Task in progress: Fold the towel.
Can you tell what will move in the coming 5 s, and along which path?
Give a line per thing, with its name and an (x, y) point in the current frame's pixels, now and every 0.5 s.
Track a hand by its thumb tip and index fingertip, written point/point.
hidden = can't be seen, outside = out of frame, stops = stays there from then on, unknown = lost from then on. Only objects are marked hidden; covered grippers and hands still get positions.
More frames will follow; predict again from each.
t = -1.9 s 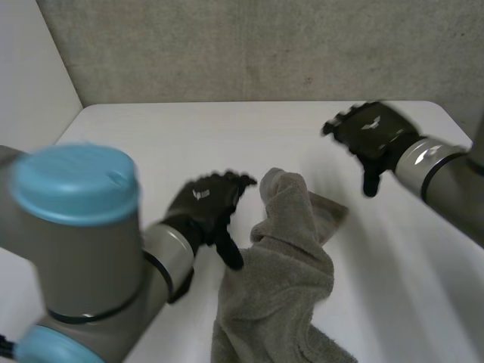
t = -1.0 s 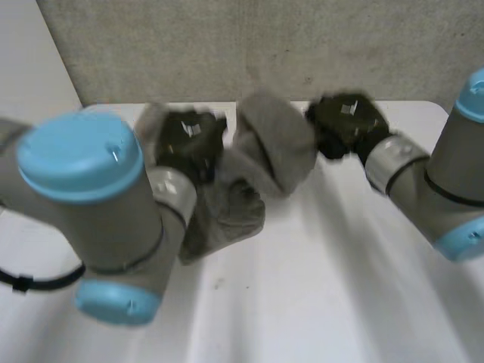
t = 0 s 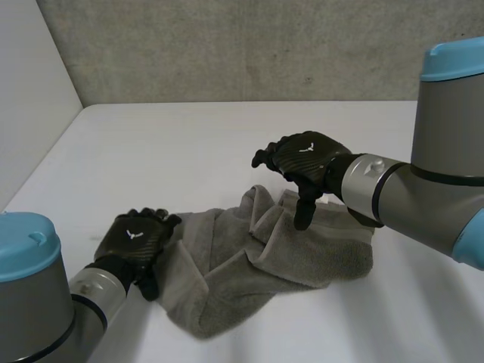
grey towel: (253, 253) (246, 233) (238, 213) (231, 193) (235, 208) (232, 218) (224, 212) (227, 193) (230, 174) (240, 147) (250, 138)
left robot hand: (152, 296)/(179, 219) (148, 271)/(170, 211) (145, 246)/(161, 203) (141, 221)/(152, 195) (121, 225)/(130, 201) (102, 228)/(110, 207) (84, 207)/(92, 186) (62, 149)/(72, 125) (41, 91)/(52, 64) (88, 67)/(96, 44) (117, 150)/(129, 130)
right robot hand: (300, 226)/(253, 164) (307, 221)/(270, 174) (314, 217)/(287, 184) (321, 212)/(304, 194) (336, 203)/(306, 173) (339, 208)/(299, 173) (346, 203)/(305, 174) (383, 155)/(352, 132) (420, 108)/(400, 90) (423, 42)/(412, 19) (387, 150)/(371, 138)

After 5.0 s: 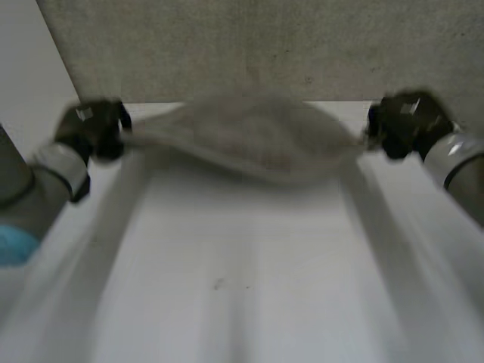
grey towel: (250, 138) (244, 189) (247, 191) (239, 195) (239, 195) (239, 195) (240, 194) (242, 192) (244, 189) (247, 192) (250, 205)
left robot hand: (117, 150)/(129, 130) (121, 237)/(135, 204) (112, 249)/(126, 215) (111, 250)/(134, 181) (111, 251)/(134, 183) (112, 252)/(135, 185) (112, 252)/(134, 191) (114, 248)/(131, 203) (115, 244)/(129, 216) (113, 247)/(124, 228) (100, 264)/(112, 245)
right robot hand: (387, 150)/(371, 138) (388, 230)/(370, 213) (402, 229)/(388, 216) (391, 222)/(363, 176) (390, 228)/(367, 191) (389, 233)/(372, 206) (389, 236)/(376, 215) (393, 232)/(380, 215) (397, 229)/(384, 216) (404, 229)/(391, 221) (427, 247)/(416, 244)

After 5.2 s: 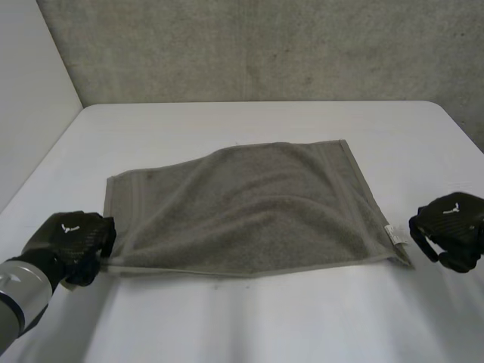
grey towel: (250, 212) (248, 210) (248, 211) (246, 207) (252, 224) (254, 219) (254, 205) (255, 200) (253, 200) (258, 201) (269, 205)
left robot hand: (92, 274)/(106, 255) (101, 231)/(112, 216) (105, 233)/(116, 219) (106, 236)/(117, 221) (100, 268)/(112, 254) (107, 235)/(116, 224) (124, 195)/(133, 174) (130, 187)/(140, 143) (126, 200)/(134, 137) (129, 218)/(138, 154) (130, 218)/(138, 152)
right robot hand: (444, 261)/(434, 259) (399, 273)/(370, 236) (386, 268)/(365, 238) (392, 244)/(377, 228) (426, 251)/(409, 243) (409, 210)/(391, 196) (380, 173)/(365, 151) (383, 167)/(368, 128) (395, 189)/(379, 144) (367, 217)/(351, 191) (300, 199)/(283, 175)

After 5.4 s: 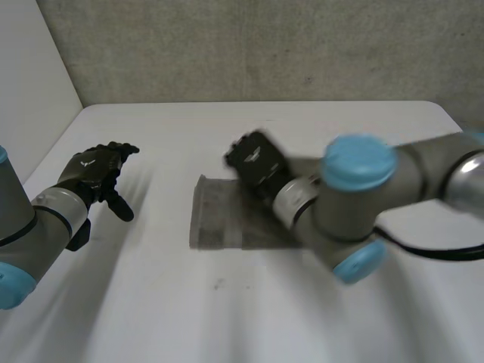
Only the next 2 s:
grey towel: (278, 208) (272, 212) (274, 210) (240, 210) (243, 212)
left robot hand: (130, 218)/(138, 150) (175, 195)/(188, 125) (207, 209)/(224, 139) (154, 213)/(165, 140) (201, 225)/(209, 159)
right robot hand: (247, 185)/(228, 161) (302, 207)/(271, 144) (352, 231)/(341, 211) (214, 253)/(181, 225) (265, 238)/(240, 189)

